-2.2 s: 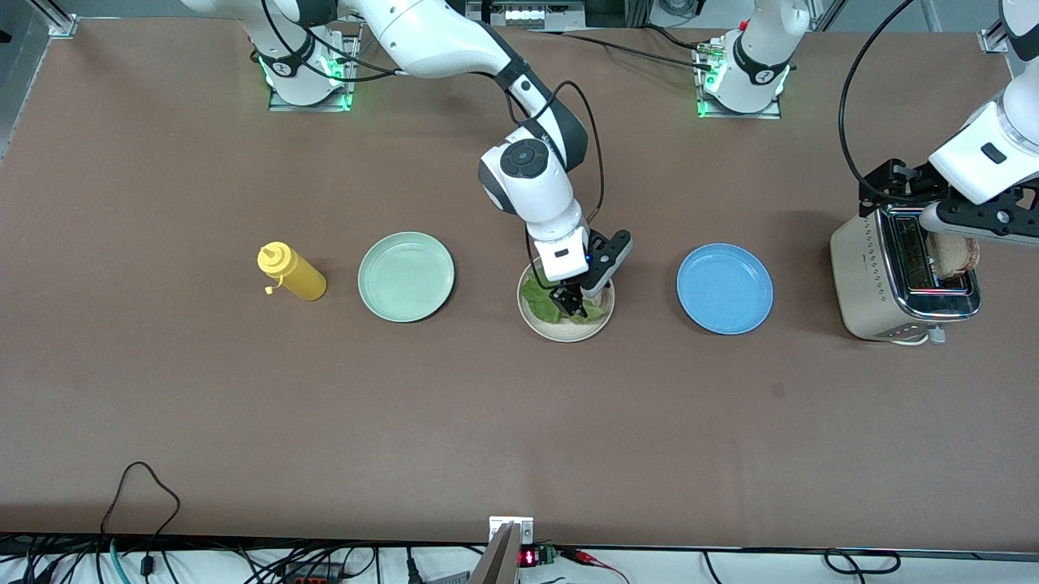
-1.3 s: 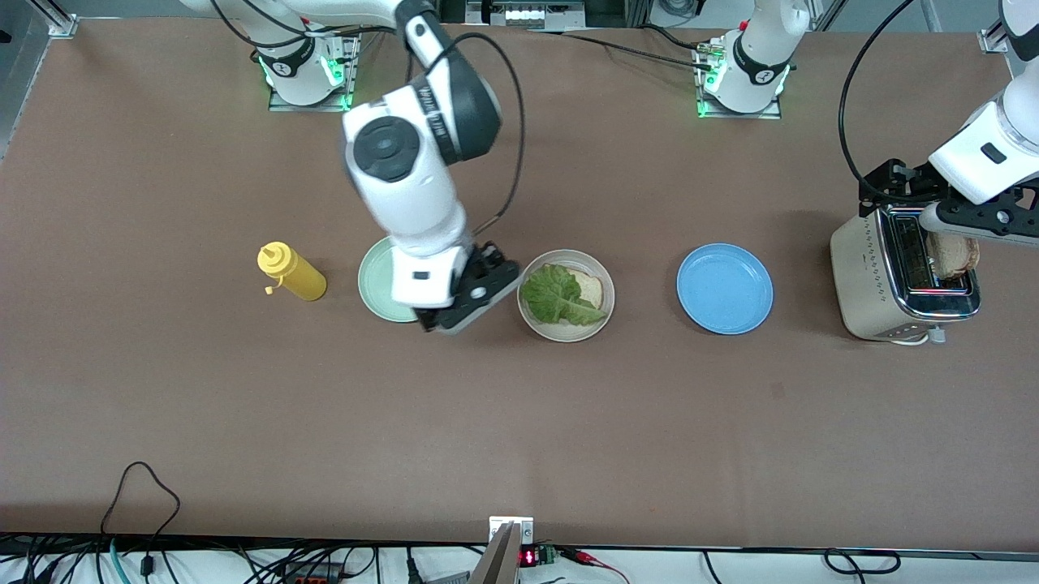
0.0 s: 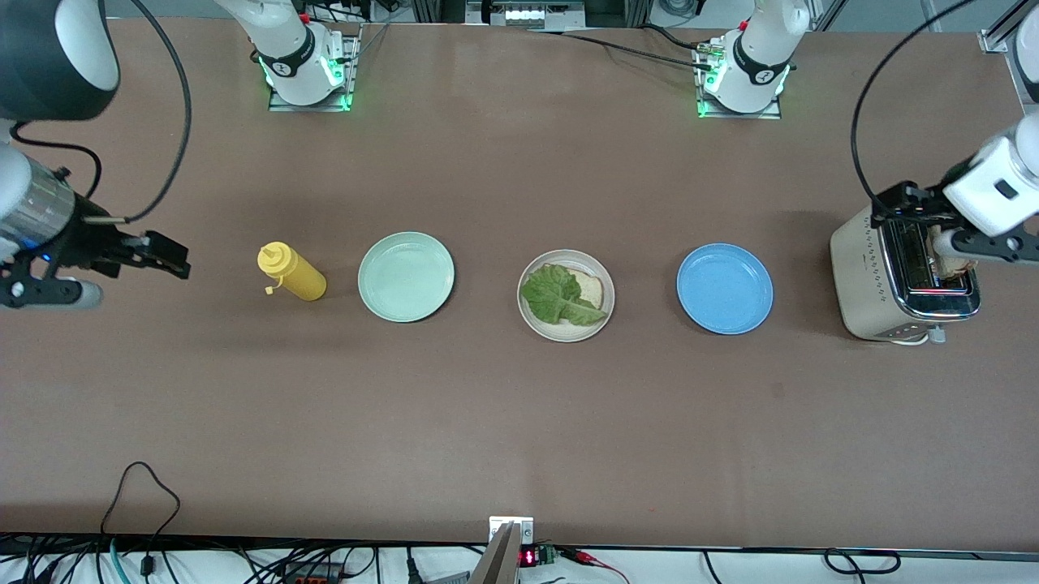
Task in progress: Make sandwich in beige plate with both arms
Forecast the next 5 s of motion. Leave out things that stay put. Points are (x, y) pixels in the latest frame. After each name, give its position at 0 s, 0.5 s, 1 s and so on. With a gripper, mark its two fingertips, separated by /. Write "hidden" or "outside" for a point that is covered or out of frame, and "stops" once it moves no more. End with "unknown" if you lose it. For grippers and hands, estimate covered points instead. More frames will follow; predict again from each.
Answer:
toasted bread slice: (948, 251) (948, 251) (948, 251) (947, 251) (937, 246) (910, 231) (883, 216) (806, 222) (691, 245) (576, 267) (565, 279)
robot's left gripper: (877, 224)/(941, 231) (941, 231)/(1000, 234) (960, 247)/(1014, 255) (945, 248)/(983, 253) (951, 240)/(957, 241) (984, 223)/(991, 224) (951, 194)/(958, 197) (785, 192)/(789, 194) (634, 236)/(636, 238) (592, 267)/(593, 269) (580, 277)/(581, 279)
robot's right gripper: (119, 271)/(183, 273) (121, 222)/(186, 227) (115, 208)/(178, 215) (102, 195)/(165, 199) (101, 182)/(165, 185) (98, 188)/(163, 185) (94, 188)/(160, 185) (93, 188)/(159, 186) (71, 192)/(138, 192) (65, 193)/(131, 193) (67, 200)/(133, 200)

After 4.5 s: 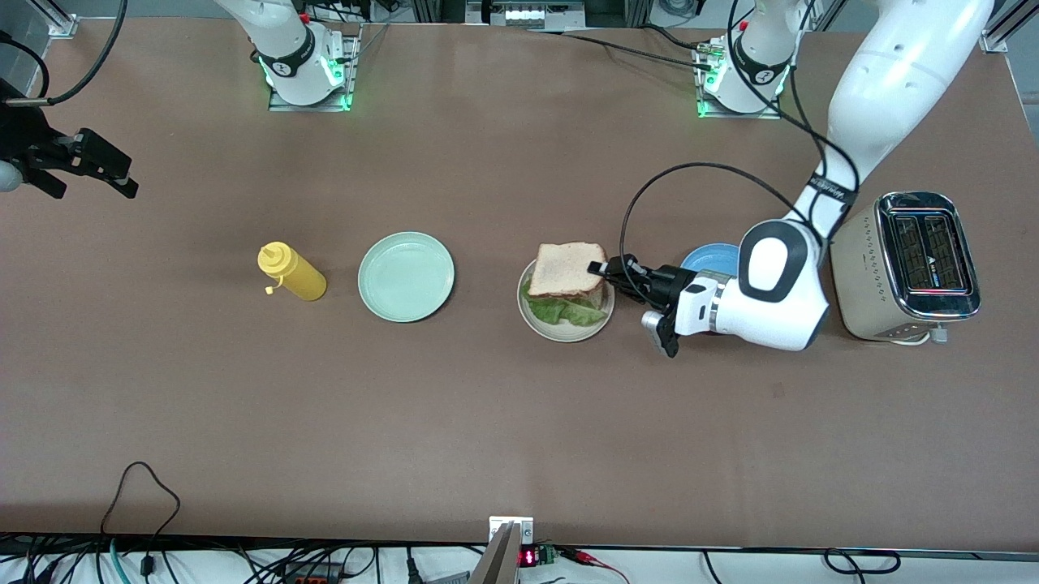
toasted bread slice: (567, 269) (564, 280) (566, 288) (571, 293) stops
robot's left gripper: (590, 267)/(591, 270) (581, 278)/(581, 280) (591, 288)/(592, 290) (595, 286)/(602, 297) (620, 283)/(641, 307) (663, 270)/(693, 299) (732, 257)/(771, 289) (787, 243)/(834, 276) (852, 231)/(917, 255) (880, 221)/(948, 234) (893, 218)/(961, 229)
robot's right gripper: (65, 193)/(132, 193) (69, 202)/(135, 202) (76, 213)/(141, 213) stops

